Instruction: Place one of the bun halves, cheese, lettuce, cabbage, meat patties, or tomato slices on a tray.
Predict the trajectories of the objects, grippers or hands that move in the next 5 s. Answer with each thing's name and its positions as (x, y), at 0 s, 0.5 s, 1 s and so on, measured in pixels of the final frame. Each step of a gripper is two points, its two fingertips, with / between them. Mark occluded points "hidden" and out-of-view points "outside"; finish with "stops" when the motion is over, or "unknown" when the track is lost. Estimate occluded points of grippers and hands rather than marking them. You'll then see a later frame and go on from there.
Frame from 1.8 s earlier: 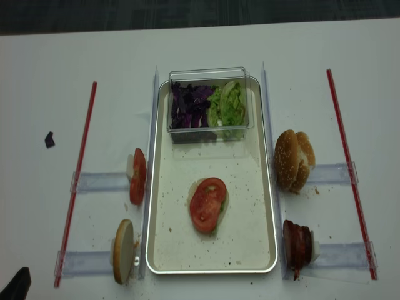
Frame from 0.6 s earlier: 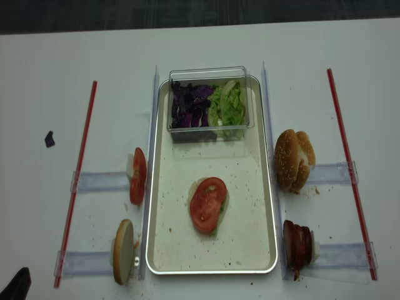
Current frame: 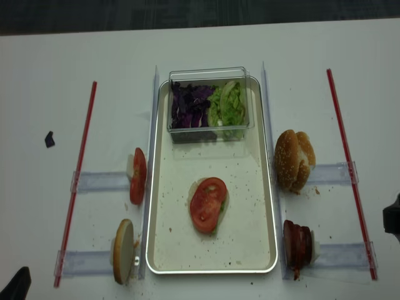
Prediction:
robot's right gripper: outside (391, 217)/outside (386, 217)/outside (380, 224)/outside (374, 217)/outside (331, 241)/(366, 237) (291, 253)/(326, 247) (281, 250)/(314, 244) (274, 243)/(306, 237) (272, 243)/(300, 237) (275, 241)/(298, 236)

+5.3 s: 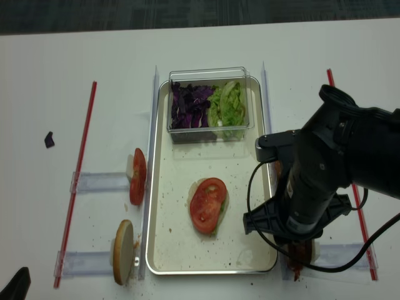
round meat slice: (289, 242) (289, 242) (289, 242) (289, 242) (289, 239) (290, 234) (290, 225) (280, 212) (252, 200) (239, 194) (227, 184)
robot's right gripper: (278, 240)/(298, 235) (285, 237)/(294, 235) (287, 236)/(295, 234) (288, 237)/(296, 234) (291, 234)/(299, 232) (289, 222)/(298, 219) (288, 215)/(296, 213) (275, 201)/(284, 198) (236, 193)/(244, 190) (225, 192)/(233, 189) (211, 183)/(219, 180)

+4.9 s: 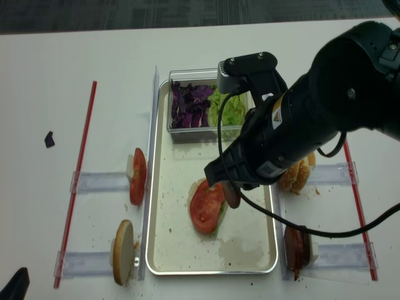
round meat slice: (230, 187) (218, 177) (204, 190) (196, 216) (198, 215) (206, 206) (214, 197) (213, 197) (211, 198) stops
robot's right gripper: (216, 185)/(223, 182) (201, 173)/(208, 171) (182, 179)/(188, 179) (178, 213)/(182, 213) (178, 212)/(182, 211) (206, 182)/(210, 183) (207, 191)/(210, 193) (200, 186)/(203, 187) (200, 187)/(203, 189) (201, 194)/(204, 196) (201, 194)/(204, 196)

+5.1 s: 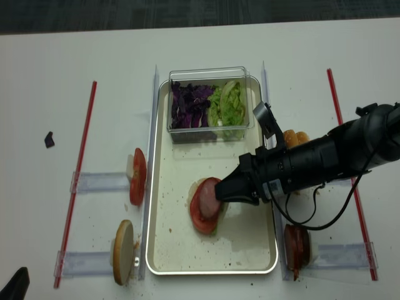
robot's right gripper: (201, 194)/(204, 196) (201, 197)/(205, 199) (199, 195)/(207, 199) (194, 195)/(208, 202) (193, 193)/(208, 199) (191, 193)/(209, 200) (192, 195)/(210, 202) (192, 195)/(210, 200) (191, 195)/(209, 199) (193, 188)/(214, 191) (195, 165)/(220, 165)

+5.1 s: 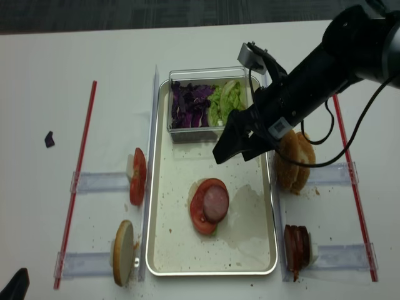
robot's right gripper: (200, 161)/(226, 159) (233, 137)/(265, 128) (285, 112)/(320, 93) (308, 102)/(345, 79) (316, 99)/(354, 80) (363, 86)/outside (371, 84)/outside (383, 71)/outside outside outside outside

